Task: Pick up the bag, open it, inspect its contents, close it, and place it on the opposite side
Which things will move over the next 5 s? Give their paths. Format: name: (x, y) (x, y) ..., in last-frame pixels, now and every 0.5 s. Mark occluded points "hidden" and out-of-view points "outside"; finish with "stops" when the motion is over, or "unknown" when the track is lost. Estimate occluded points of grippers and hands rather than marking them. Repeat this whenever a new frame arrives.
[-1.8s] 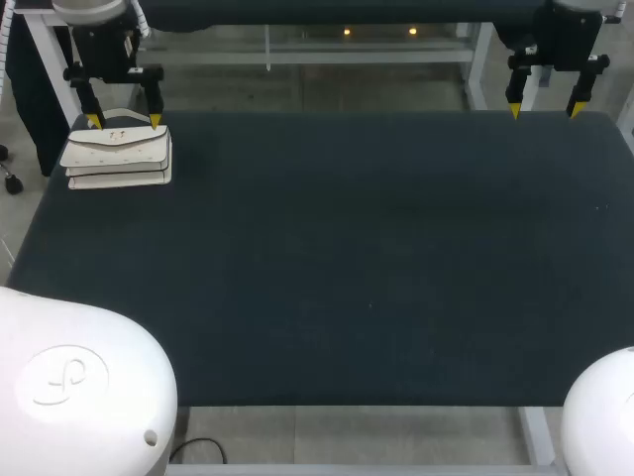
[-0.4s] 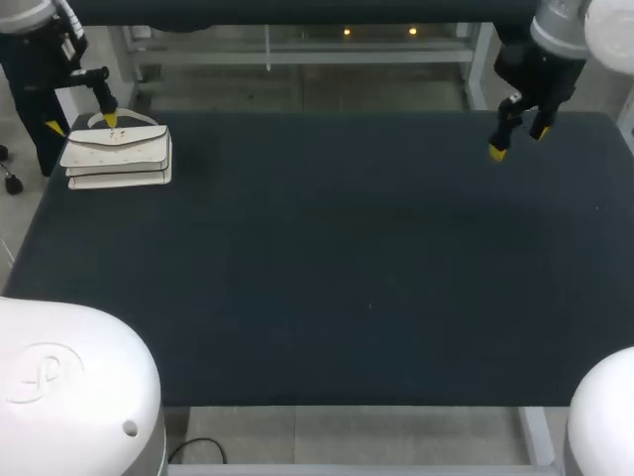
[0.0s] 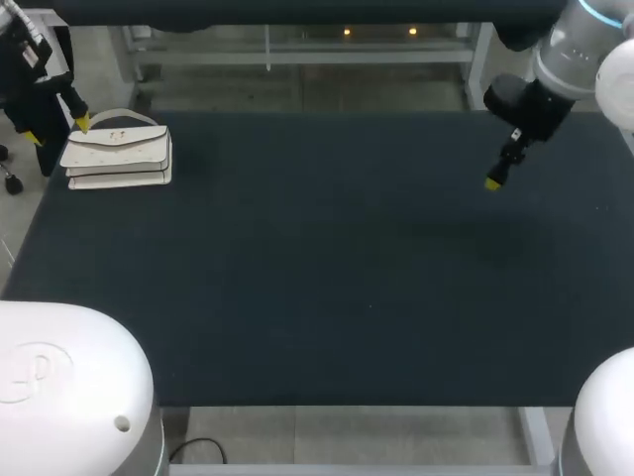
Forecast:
white handbag: (118, 155) (118, 155) (118, 155) (118, 155) (118, 155) (118, 155) (118, 155) (119, 155) (124, 156) (130, 158) (141, 163)
robot's left gripper: (60, 130) (56, 132) (53, 131) (54, 132) (54, 135) (38, 138) (37, 146) (44, 143) (61, 146) (66, 151) (89, 157)
robot's right gripper: (504, 167) (501, 173) (472, 192) (465, 182) (459, 187) stops

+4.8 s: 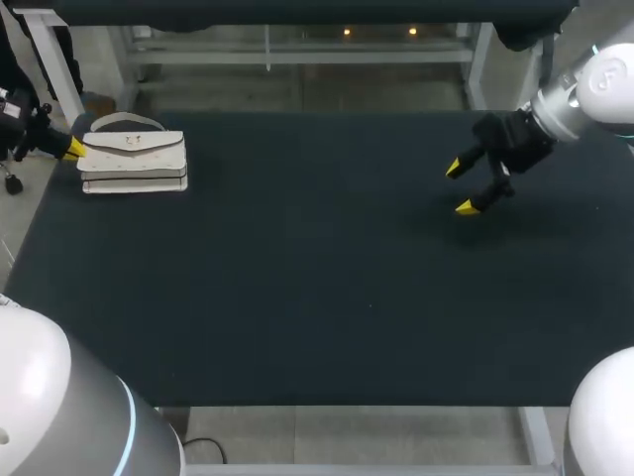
white handbag: (133, 159) (153, 170) (172, 182) (176, 184) (176, 184) (185, 187) (209, 191) (235, 191) (264, 192) (299, 194) (328, 195)
robot's left gripper: (79, 153) (106, 164) (119, 177) (115, 181) (122, 185) (128, 185) (170, 186) (179, 184) (218, 185) (252, 187) (279, 192)

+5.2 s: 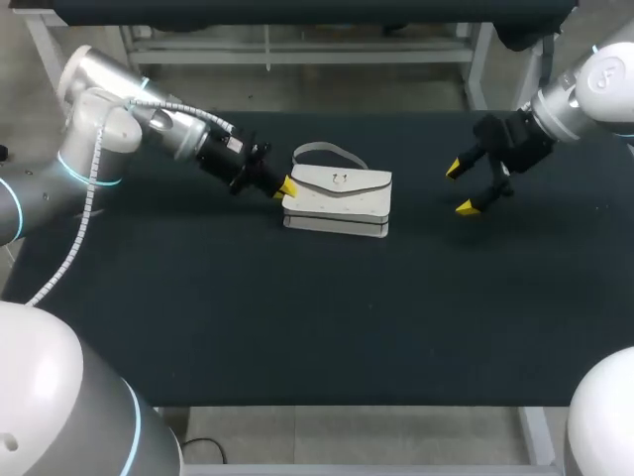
white handbag: (338, 196) (345, 196) (353, 196) (359, 195) stops
robot's left gripper: (288, 192) (301, 192) (306, 189) (309, 188) (314, 189) (311, 187) (276, 174) (242, 133) (235, 112) (238, 111) (253, 113)
robot's right gripper: (459, 190) (459, 190) (459, 190) (459, 190) (459, 190) (459, 190) (458, 176) (440, 167) (427, 168) (418, 175) (414, 177)

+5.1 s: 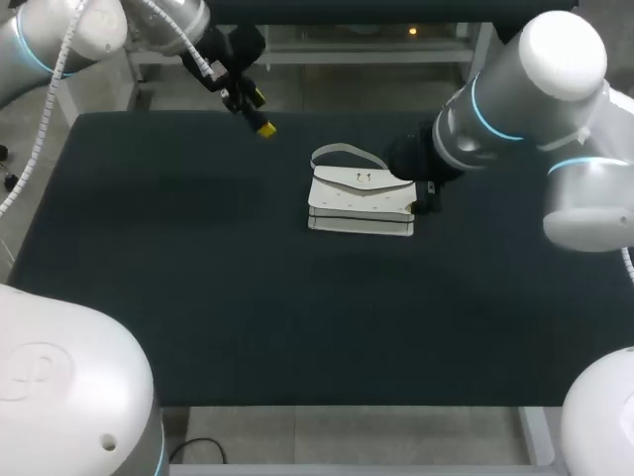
robot's left gripper: (263, 113) (278, 113) (293, 122) (299, 127) (302, 128) (302, 131) (306, 136) (317, 151) (332, 164) (336, 172) (335, 176)
robot's right gripper: (411, 180) (399, 201) (396, 204) (397, 198) (397, 203) (393, 205) (385, 207) stops

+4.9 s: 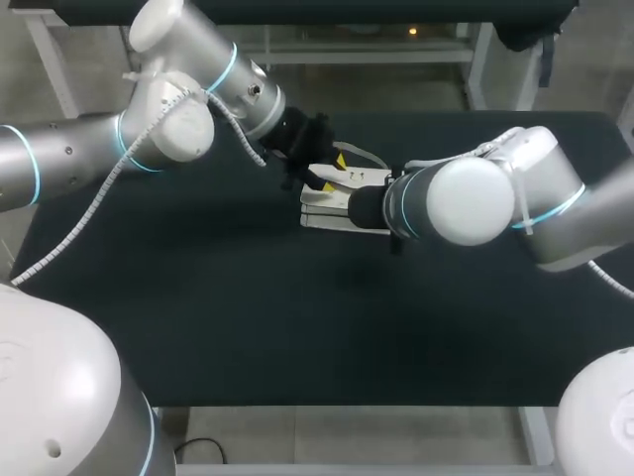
robot's left gripper: (335, 176) (333, 180) (337, 170) (334, 149) (334, 141) (334, 152) (333, 157) (334, 155) (339, 155) (340, 154) (337, 150)

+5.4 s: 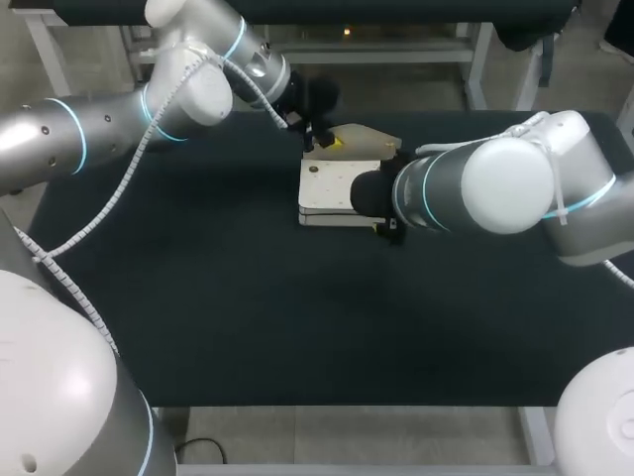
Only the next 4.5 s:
white handbag: (351, 179) (347, 175) (344, 171) (339, 166) (334, 164) (332, 166) stops
robot's left gripper: (337, 140) (334, 128) (333, 124) (327, 114) (322, 112) (318, 114) (314, 113) stops
robot's right gripper: (382, 196) (386, 181) (384, 171) (376, 150) (366, 141) (361, 138) (362, 147) (360, 156) (362, 150) (353, 155)

